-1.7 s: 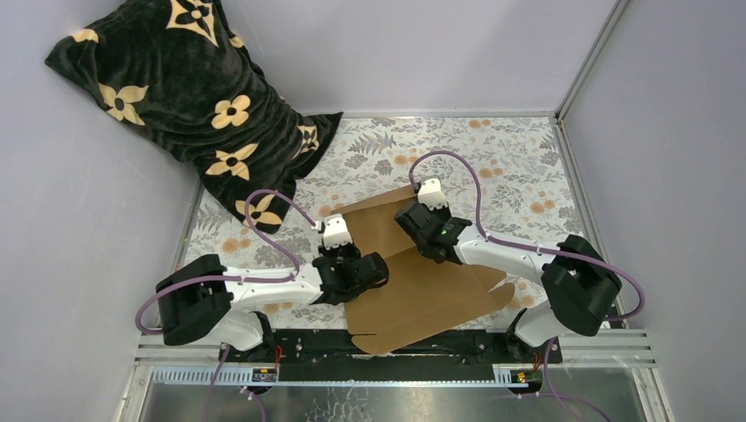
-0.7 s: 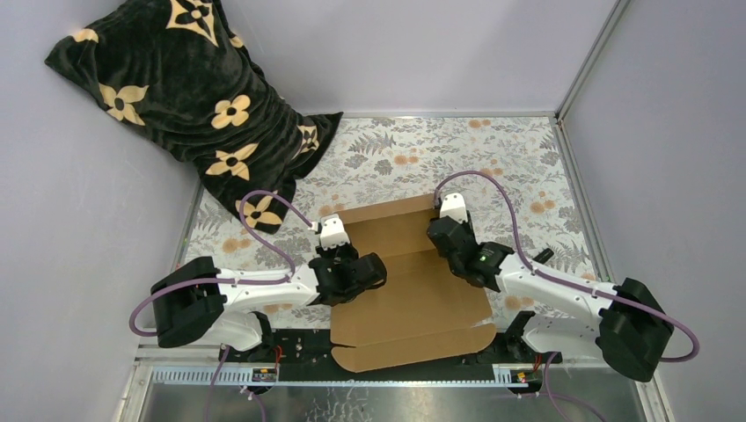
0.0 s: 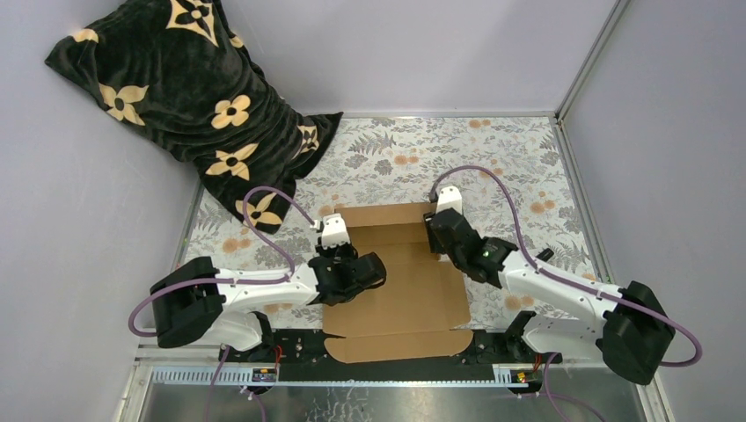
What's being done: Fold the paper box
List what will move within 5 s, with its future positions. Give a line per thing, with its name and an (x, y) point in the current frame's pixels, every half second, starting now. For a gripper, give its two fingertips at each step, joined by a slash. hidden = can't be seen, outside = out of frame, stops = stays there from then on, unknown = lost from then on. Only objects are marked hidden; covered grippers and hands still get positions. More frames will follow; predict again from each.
brown cardboard box: (395, 283) (395, 251) (394, 228) (393, 225) (392, 225) (394, 218) (395, 211) (397, 198) stops
robot's left gripper: (335, 245)/(342, 244) (331, 214)/(337, 212) (338, 198)/(344, 196) (338, 197)/(345, 197) (338, 197)/(344, 196) (336, 196)/(343, 195) (335, 195)/(341, 195) (335, 194)/(341, 193) (339, 177)/(351, 175) (341, 168)/(352, 166) (342, 169)/(352, 167)
robot's right gripper: (433, 232)/(447, 228) (431, 204)/(436, 203) (426, 186)/(436, 184) (430, 207)/(459, 199) (425, 191)/(449, 184) (424, 183)/(442, 179) (431, 167)/(432, 167) (443, 159)/(444, 159) (443, 159)/(444, 159) (442, 160)/(442, 160) (437, 159)/(438, 159)

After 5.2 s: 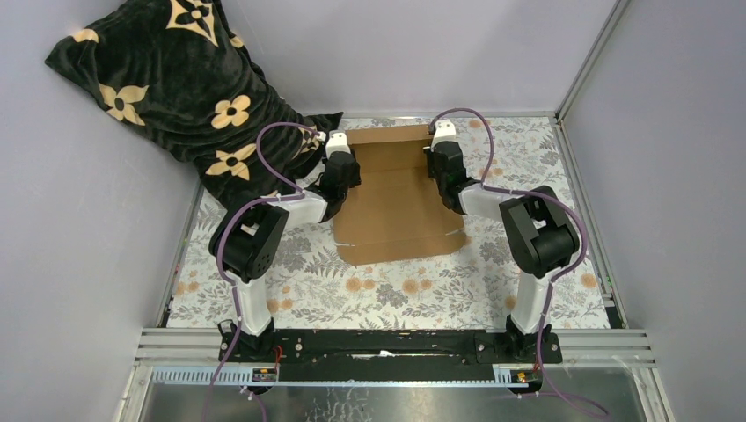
brown cardboard box: (397, 195) (393, 184) (402, 207) (409, 242) (414, 255) (417, 256) (411, 246) (405, 240) (406, 240) (393, 237) (391, 237)
robot's left gripper: (342, 168)/(352, 166) (342, 167)/(351, 166) (333, 147)/(344, 145) (335, 154)/(346, 152) (343, 167)/(354, 165) (355, 179)/(365, 178) (355, 182)/(365, 181) (336, 180)/(346, 177) stops
robot's right gripper: (435, 157)/(436, 157) (437, 149)/(438, 149) (441, 166)/(442, 165) (441, 213)/(442, 212) (432, 211)/(433, 211) (438, 202)/(438, 201) (431, 194)/(432, 193) (425, 194)/(426, 194) (421, 199)/(423, 196) (409, 201)/(416, 191) (402, 204)/(406, 199)

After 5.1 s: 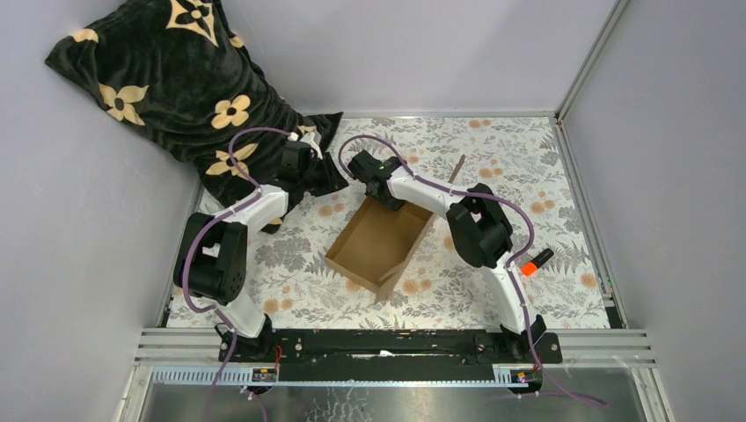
brown cardboard box: (390, 237) (392, 230) (397, 225) (399, 224) (400, 223) (399, 223) (398, 227) (394, 227) (394, 227) (399, 226) (402, 226)

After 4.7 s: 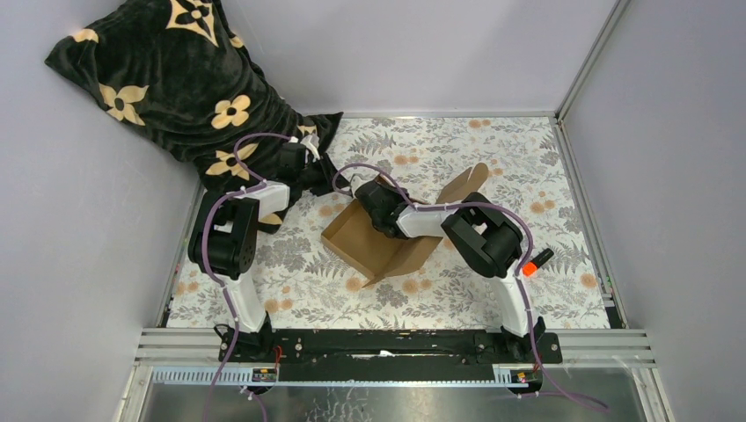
brown cardboard box: (402, 226) (402, 226) (400, 228) (395, 236) (396, 248) (399, 249) (399, 248) (400, 246) (401, 247) (399, 250) (390, 251)
robot's right gripper: (403, 193)/(405, 189) (402, 193)/(405, 189) (402, 194)/(404, 190) (395, 207)/(399, 200) (397, 218)/(400, 212) (407, 215)/(407, 215) (404, 211)/(404, 211) (403, 212)/(403, 212) (405, 215)/(409, 210) (398, 214)/(405, 204) (382, 179)/(394, 167)

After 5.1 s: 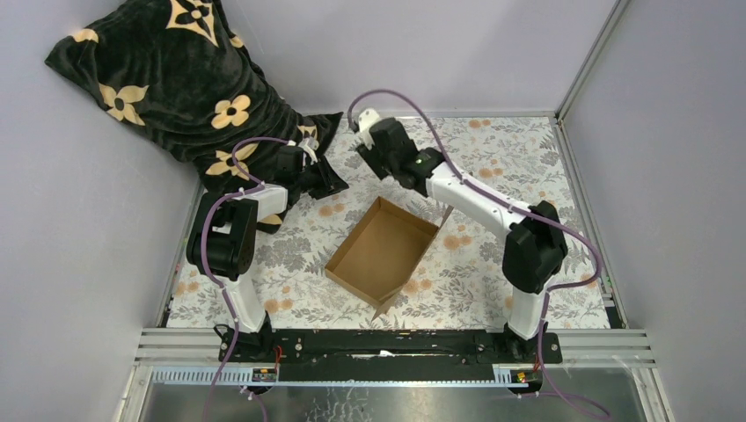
brown cardboard box: (388, 251) (388, 251) (387, 256) (386, 258) (385, 257) (383, 257) (382, 256) (381, 247) (382, 240) (382, 226) (392, 221)
robot's left gripper: (338, 187)/(346, 183) (335, 186)/(345, 181) (325, 196)/(348, 186) (325, 205)/(351, 196) (315, 186)/(343, 177) (322, 179)/(351, 172) (323, 192)/(352, 185) (329, 187)/(356, 180) (330, 183)/(355, 175) (317, 181)/(342, 172) (311, 210)/(337, 201)
robot's right gripper: (379, 163)/(393, 151) (455, 137)/(497, 135) (464, 222)/(500, 232) (462, 195)/(498, 206) (449, 245)/(482, 253) (442, 271)/(470, 283) (438, 265)/(458, 277) (440, 269)/(448, 274) (444, 259)/(444, 259) (446, 205)/(446, 205) (437, 160)/(437, 160)

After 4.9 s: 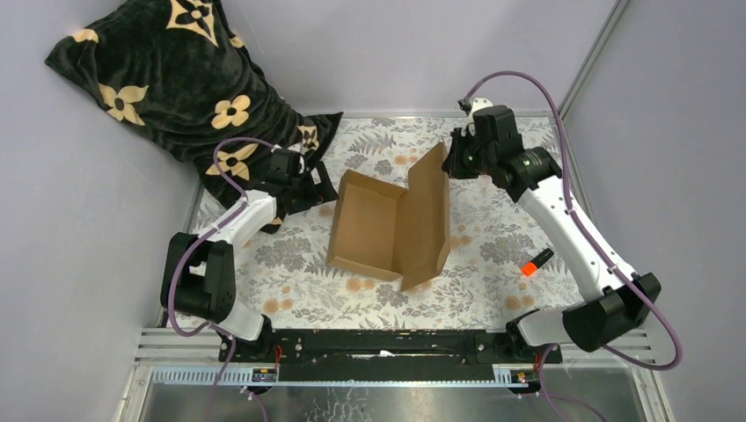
brown cardboard box: (392, 222) (392, 221) (391, 221) (389, 221) (388, 222) (388, 222) (391, 222) (408, 209) (427, 193) stops
robot's left gripper: (311, 205)/(337, 196) (311, 218)/(337, 209) (313, 229)/(339, 219) (327, 225)/(354, 218) (334, 251)/(358, 246) (333, 274)/(334, 274) (340, 285)/(341, 285) (385, 279)/(386, 279) (416, 266)/(418, 266) (411, 261)/(431, 262) (399, 267)/(421, 270)
robot's right gripper: (444, 167)/(444, 167) (416, 158)/(416, 158) (388, 146)/(399, 141) (455, 156)/(492, 158) (498, 214)/(530, 230) (503, 215)/(533, 236) (525, 224)/(550, 250) (542, 229)/(566, 257) (538, 240)/(560, 268) (532, 248)/(552, 275) (533, 251)/(552, 275)

